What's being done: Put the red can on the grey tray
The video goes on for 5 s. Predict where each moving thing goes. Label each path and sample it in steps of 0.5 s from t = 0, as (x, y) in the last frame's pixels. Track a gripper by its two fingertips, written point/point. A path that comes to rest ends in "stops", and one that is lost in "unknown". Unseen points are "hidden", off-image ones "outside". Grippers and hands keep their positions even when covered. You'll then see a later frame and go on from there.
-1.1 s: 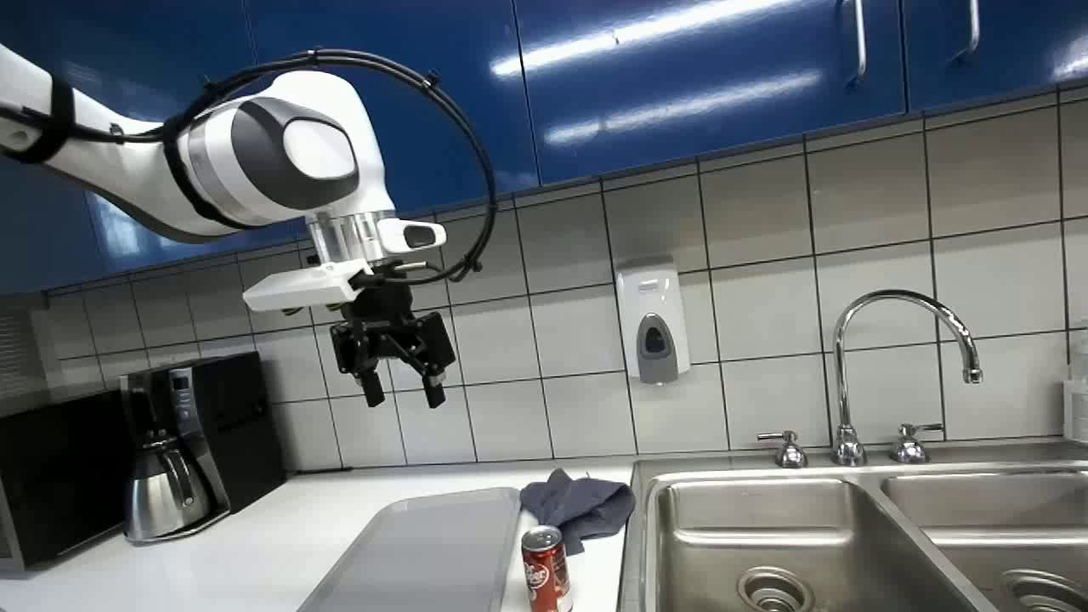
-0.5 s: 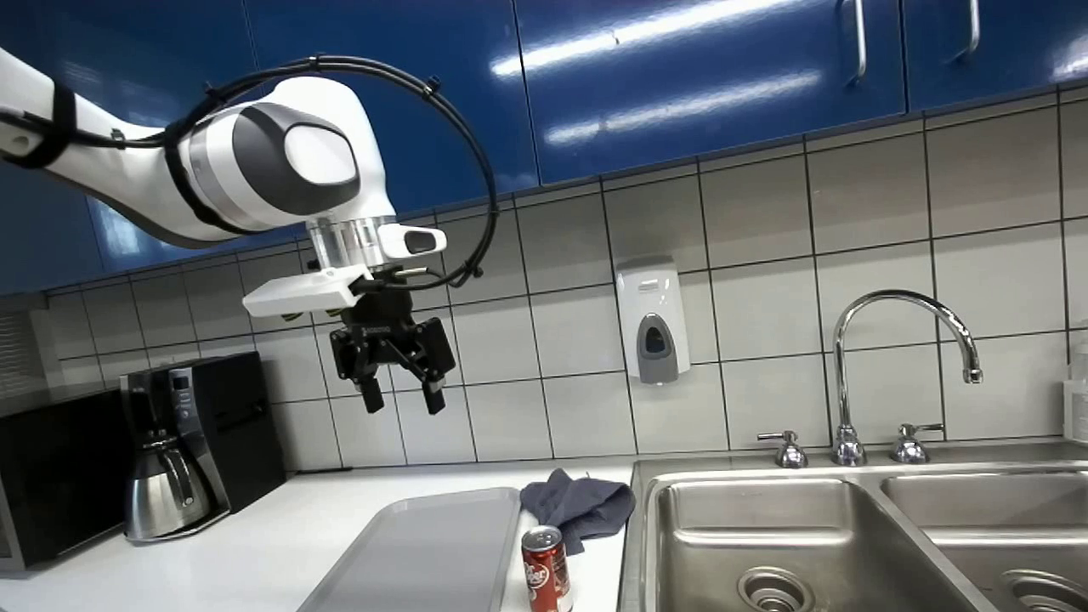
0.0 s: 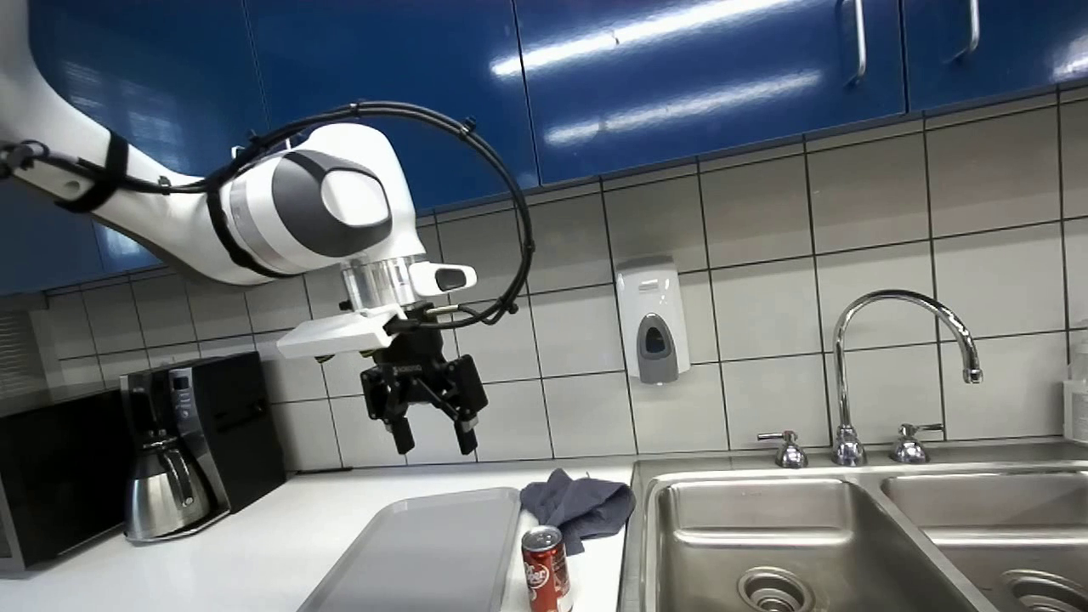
red soda can: (546, 571) (546, 571) (546, 571) (546, 571) (546, 571) (546, 571) (546, 571) (537, 562) (512, 533) (486, 504) (473, 501)
gripper: (470, 450)/(409, 452) (523, 488)/(462, 489) (556, 525)/(499, 522) (576, 537)/(520, 533) (576, 544)/(523, 540) (575, 557)/(522, 551) (573, 562)/(521, 555) (568, 568)/(532, 563) (552, 544)/(518, 539) (508, 485)/(475, 484) (492, 494)/(460, 494)

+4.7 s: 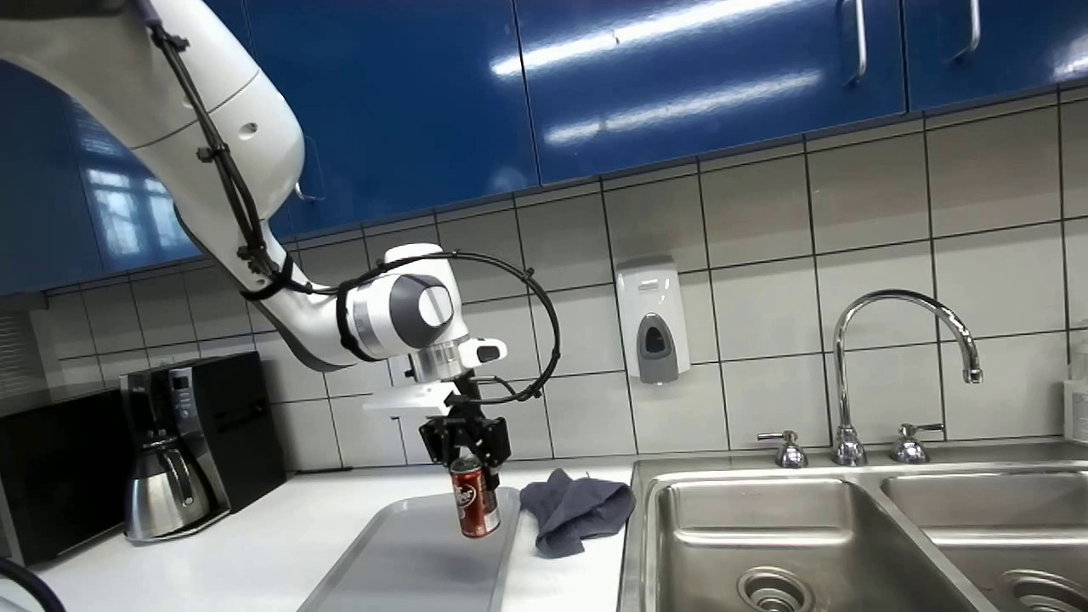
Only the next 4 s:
gripper: (495, 488)/(463, 487) (493, 494)/(462, 494) (496, 491)/(466, 491) (493, 496)/(466, 494) (494, 500)/(466, 498) (499, 485)/(459, 483) (494, 460)/(451, 456) (499, 466)/(450, 461) (484, 464)/(428, 457)

